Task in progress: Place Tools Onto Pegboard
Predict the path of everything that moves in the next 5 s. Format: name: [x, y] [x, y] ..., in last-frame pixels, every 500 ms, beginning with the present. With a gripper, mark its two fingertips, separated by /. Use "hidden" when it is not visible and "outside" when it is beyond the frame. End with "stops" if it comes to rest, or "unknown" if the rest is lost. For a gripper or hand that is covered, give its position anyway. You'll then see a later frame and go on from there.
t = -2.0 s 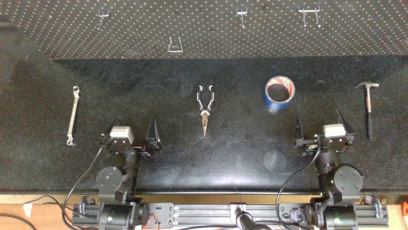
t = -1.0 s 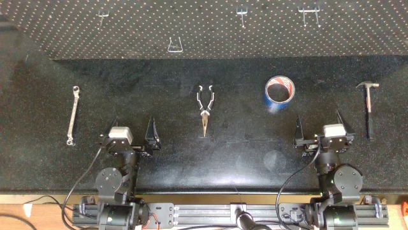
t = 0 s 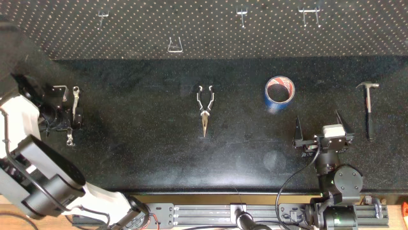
silver wrench: [73, 116] [63, 108] [38, 72] [109, 57] [103, 59] [107, 52] [113, 38] stops
robot's left gripper: [54, 125]/[84, 123] [78, 126]/[80, 126] [84, 81]/[84, 81] [115, 71]/[115, 71] [108, 78]/[108, 78] [111, 72]/[112, 72] [98, 86]/[131, 81] [190, 95]/[221, 94] [194, 98]/[222, 97] [199, 98]/[215, 98] [199, 98]/[215, 98]

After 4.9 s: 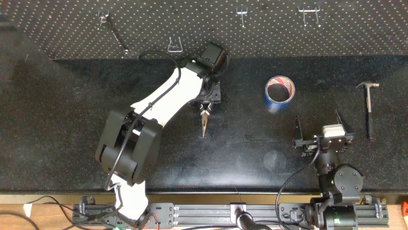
needle-nose pliers: [205, 109] [188, 86] [165, 29] [168, 34] [170, 39] [173, 45] stops
blue tape roll: [279, 93] [279, 93] [279, 93] [279, 93] [279, 93] [279, 93] [279, 93] [279, 93] [271, 69] [262, 46] [251, 32]
robot's left gripper: [199, 98]/[215, 98] [183, 78]/[200, 76] [151, 18]/[171, 16] [162, 24]/[180, 23] [160, 34]/[189, 33] [114, 96]/[146, 92] [115, 118]/[147, 116] stops
robot's right gripper: [298, 114]/[333, 109] [298, 114]/[333, 109] [298, 114]/[333, 109] [298, 114]/[333, 109] [298, 114]/[333, 109] [298, 114]/[333, 109] [298, 114]/[333, 109] [290, 100]/[321, 100] [252, 86]/[280, 87] [249, 62]/[251, 62] [225, 33]/[226, 32]

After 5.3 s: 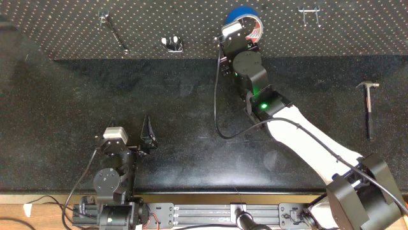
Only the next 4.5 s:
claw hammer: [368, 108] [368, 108] [368, 108] [367, 108] [366, 108] [352, 43] [316, 39] [311, 39] [309, 34] [307, 29]
robot's right gripper: [228, 31]/[230, 30] [235, 71]/[258, 60] [349, 117]/[382, 124] [351, 118]/[383, 121] [364, 121]/[366, 121] [335, 55]/[337, 55] [314, 58]/[316, 58] [307, 61]/[316, 60] [293, 87]/[326, 84] [296, 115]/[329, 113]

